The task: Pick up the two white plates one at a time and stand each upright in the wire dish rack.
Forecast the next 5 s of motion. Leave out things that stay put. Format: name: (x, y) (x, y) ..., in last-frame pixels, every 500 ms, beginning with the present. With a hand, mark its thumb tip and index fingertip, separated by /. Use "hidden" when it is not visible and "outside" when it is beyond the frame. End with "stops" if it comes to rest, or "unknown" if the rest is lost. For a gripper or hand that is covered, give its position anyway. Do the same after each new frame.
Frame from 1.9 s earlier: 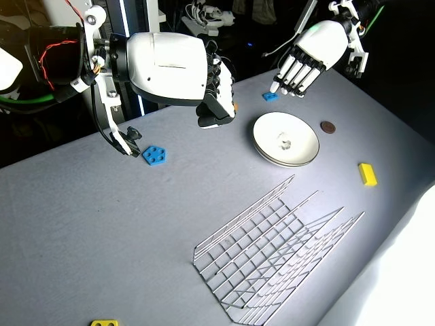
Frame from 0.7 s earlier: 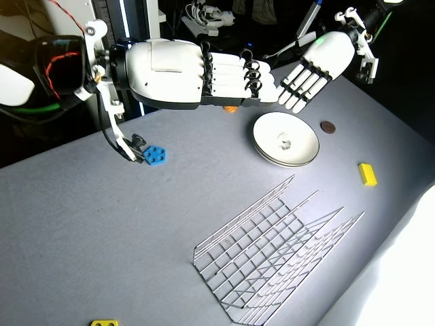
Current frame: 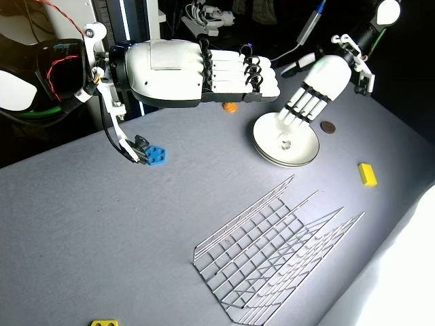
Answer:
white plate: (286, 138) (286, 138) (286, 138) (285, 138) (283, 139) (276, 141) (273, 141) stops
left robot hand: (200, 78)/(271, 67) (200, 77)/(272, 64) (199, 80)/(271, 66) (193, 99)/(266, 86) (187, 118)/(261, 106) (192, 129)/(269, 110) (213, 149)/(285, 118) (225, 154)/(291, 123) (238, 152)/(301, 123) (245, 152)/(299, 127) (248, 154)/(289, 136)
right robot hand: (281, 75)/(280, 118) (286, 80)/(285, 123) (288, 85)/(289, 128) (286, 86)/(286, 128) (284, 88)/(283, 129) (273, 95)/(272, 135) (268, 97)/(267, 138) stops

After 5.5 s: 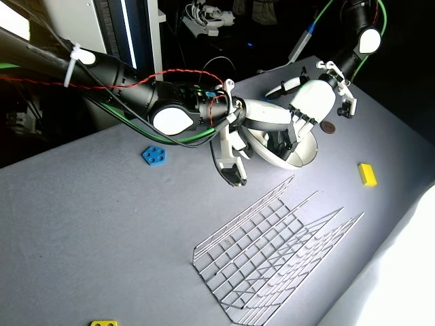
white plate: (272, 140) (275, 136) (279, 132) (285, 125) (290, 120) (291, 120) (295, 134) (300, 145) (305, 148) (306, 163) (306, 176)
left robot hand: (251, 156)/(279, 144) (258, 150)/(282, 138) (265, 143)/(287, 131) (273, 130)/(295, 125) (278, 119)/(303, 119) (281, 115)/(311, 115) (287, 124)/(319, 121) (291, 132)/(325, 129) (295, 134)/(330, 133) (297, 144)/(333, 146) (298, 151)/(335, 159)
right robot hand: (265, 96)/(266, 138) (276, 77)/(286, 118) (286, 60)/(304, 102) (294, 52)/(317, 101) (303, 45)/(325, 100) (313, 41)/(330, 101) (311, 43)/(333, 102) (298, 47)/(323, 100) (294, 48)/(316, 99) (292, 55)/(312, 106) (285, 68)/(302, 116)

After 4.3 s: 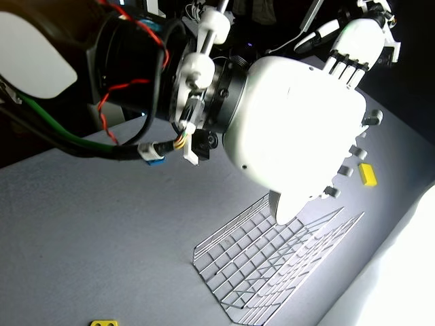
white plate: (306, 158) (306, 171) (306, 183) (304, 201) (300, 216) (294, 227) (283, 237) (284, 239) (279, 244) (278, 247) (280, 249)
left robot hand: (296, 141)/(332, 141) (298, 148)/(334, 154) (299, 155)/(337, 167) (304, 169)/(331, 181) (306, 182)/(326, 195) (304, 194)/(320, 210) (292, 208)/(308, 224) (293, 210)/(309, 228) (288, 216)/(305, 234) (288, 211)/(306, 238) (288, 212)/(306, 245)
right robot hand: (295, 50)/(316, 102) (288, 63)/(306, 112) (281, 76)/(296, 122) (279, 84)/(293, 129) (281, 88)/(295, 133) (285, 90)/(300, 135) (284, 91)/(299, 135) (283, 91)/(298, 136) (284, 91)/(299, 136) stops

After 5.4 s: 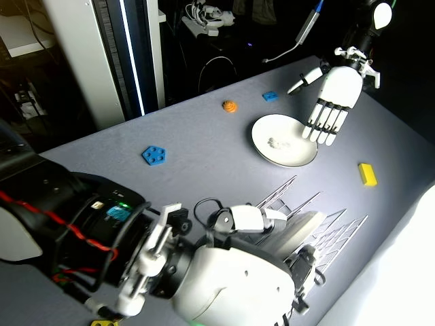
white plate: (285, 141) (285, 141) (285, 141) (285, 141) (289, 140) (296, 138) (297, 138) (297, 138) (296, 138) (293, 139) (290, 141)
left robot hand: (286, 219)/(304, 252) (288, 208)/(315, 243) (288, 186)/(330, 219) (270, 149)/(336, 141) (254, 129)/(328, 92) (242, 138)/(314, 109) (250, 144)/(318, 122) (259, 144)/(323, 126) (265, 146)/(320, 134) (266, 147)/(309, 136) (267, 148)/(297, 138)

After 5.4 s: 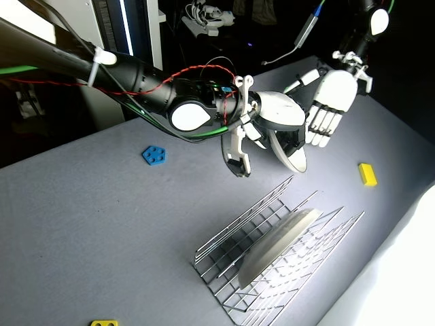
white plate: (287, 142) (282, 144) (279, 144) (294, 134) (313, 128) (315, 129) (312, 143) (303, 169) (298, 183) (293, 193) (287, 199)
left robot hand: (268, 148)/(288, 139) (269, 141)/(290, 137) (270, 135)/(292, 136) (285, 124)/(309, 124) (304, 120)/(329, 115) (306, 119)/(334, 117) (303, 129)/(334, 130) (295, 147)/(328, 153) (291, 158)/(322, 165) (287, 164)/(317, 174) (283, 167)/(312, 180)
right robot hand: (283, 92)/(300, 139) (295, 90)/(314, 138) stops

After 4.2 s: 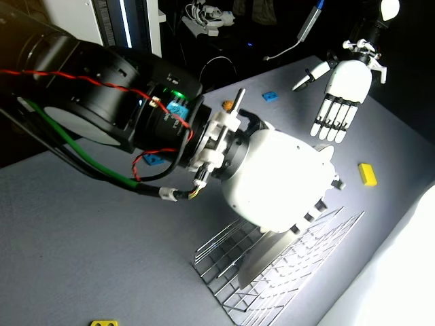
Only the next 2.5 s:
white plate: (280, 249) (282, 252) (284, 256) (284, 257) (281, 255) (278, 253)
white plate: (296, 189) (290, 195) (285, 201) (282, 205) stops
left robot hand: (289, 162)/(320, 170) (285, 165)/(315, 176) (282, 168)/(310, 182) (277, 167)/(306, 182) (271, 161)/(302, 171) (264, 155)/(298, 160)
right robot hand: (292, 90)/(313, 135) (292, 90)/(312, 135) (292, 90)/(312, 136) (290, 89)/(309, 135) (285, 85)/(302, 131) (279, 82)/(294, 128)

